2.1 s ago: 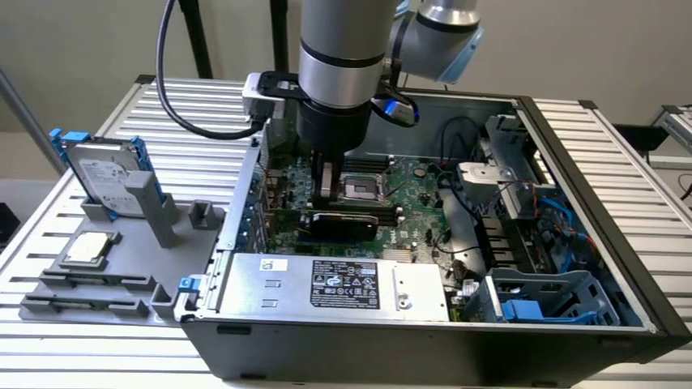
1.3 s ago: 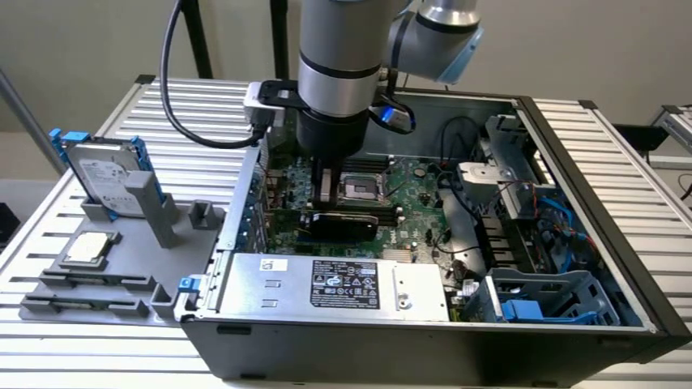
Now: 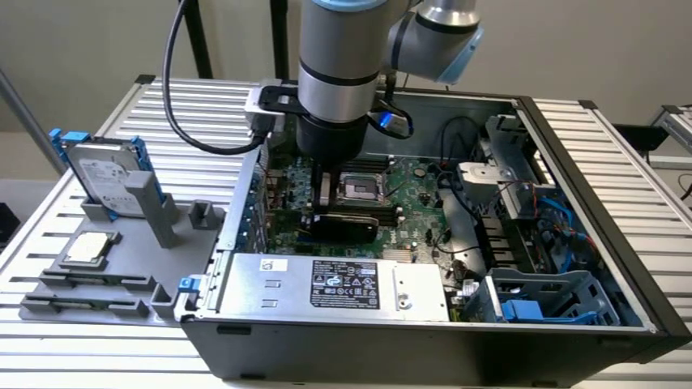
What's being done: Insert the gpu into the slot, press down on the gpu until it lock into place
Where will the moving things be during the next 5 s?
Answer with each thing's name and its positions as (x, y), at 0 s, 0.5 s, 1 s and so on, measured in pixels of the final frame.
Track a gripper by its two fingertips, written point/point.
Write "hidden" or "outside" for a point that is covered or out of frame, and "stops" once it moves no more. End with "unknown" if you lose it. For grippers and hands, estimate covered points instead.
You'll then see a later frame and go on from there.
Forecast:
gripper: (321, 210)/(320, 210) (319, 205)/(319, 205) (312, 205)/(312, 206) (302, 206)/(302, 206) (292, 207)/(292, 207) (286, 207)/(286, 208) (285, 206)/(285, 206) (283, 206)/(283, 206) (280, 203)/(280, 204) (277, 201)/(277, 202) (272, 198)/(272, 198)

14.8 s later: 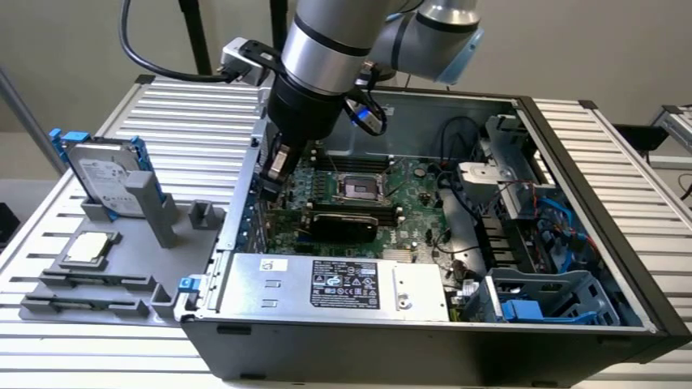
gripper: (269, 197)/(269, 197) (269, 197)/(268, 197) (269, 198)/(268, 198) (269, 197)/(269, 197) (272, 194)/(272, 194) (281, 194)/(281, 195) (293, 196)/(293, 197) (306, 197)/(306, 198) (316, 198)/(316, 198) (325, 197)/(325, 197) (327, 194)/(327, 195)

